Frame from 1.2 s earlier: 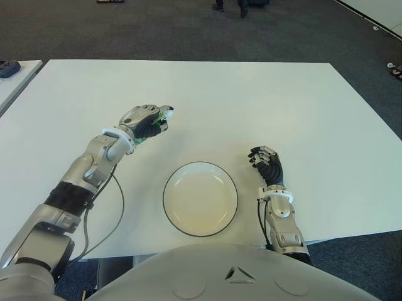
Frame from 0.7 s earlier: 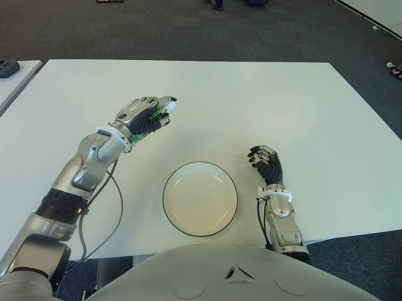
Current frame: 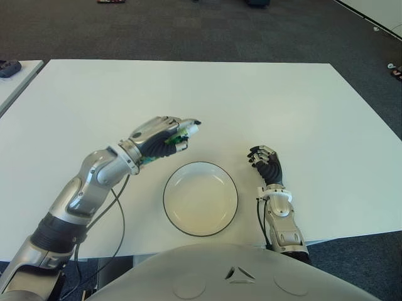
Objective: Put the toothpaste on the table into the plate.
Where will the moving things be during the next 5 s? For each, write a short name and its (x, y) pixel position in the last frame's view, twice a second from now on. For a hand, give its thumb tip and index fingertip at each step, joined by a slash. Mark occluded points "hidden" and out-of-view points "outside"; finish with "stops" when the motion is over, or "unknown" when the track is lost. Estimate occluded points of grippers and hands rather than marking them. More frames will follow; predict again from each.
green toothpaste tube: (165, 147) (176, 172) (182, 188) (185, 188) (187, 188) (188, 192) (193, 195) stops
left robot hand: (186, 138)/(200, 123) (197, 170)/(215, 159) (200, 192)/(219, 183) (204, 193)/(223, 183) (205, 193)/(227, 178) (204, 205)/(229, 178) (208, 204)/(231, 171) (208, 192)/(227, 156) (187, 154)/(188, 122) (167, 116)/(148, 88) (150, 107)/(136, 95)

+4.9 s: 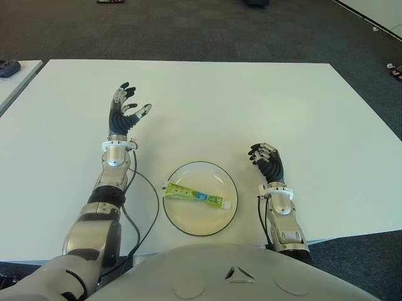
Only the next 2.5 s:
left robot hand: (151, 105)/(134, 92) (146, 116)/(143, 108) (144, 126)/(149, 121) (147, 135)/(152, 130) (149, 143)/(154, 138) (148, 144)/(153, 139)
right robot hand: (254, 162)/(249, 154) (253, 162)/(248, 153) (252, 160)/(247, 151) (251, 158)/(245, 149) stops

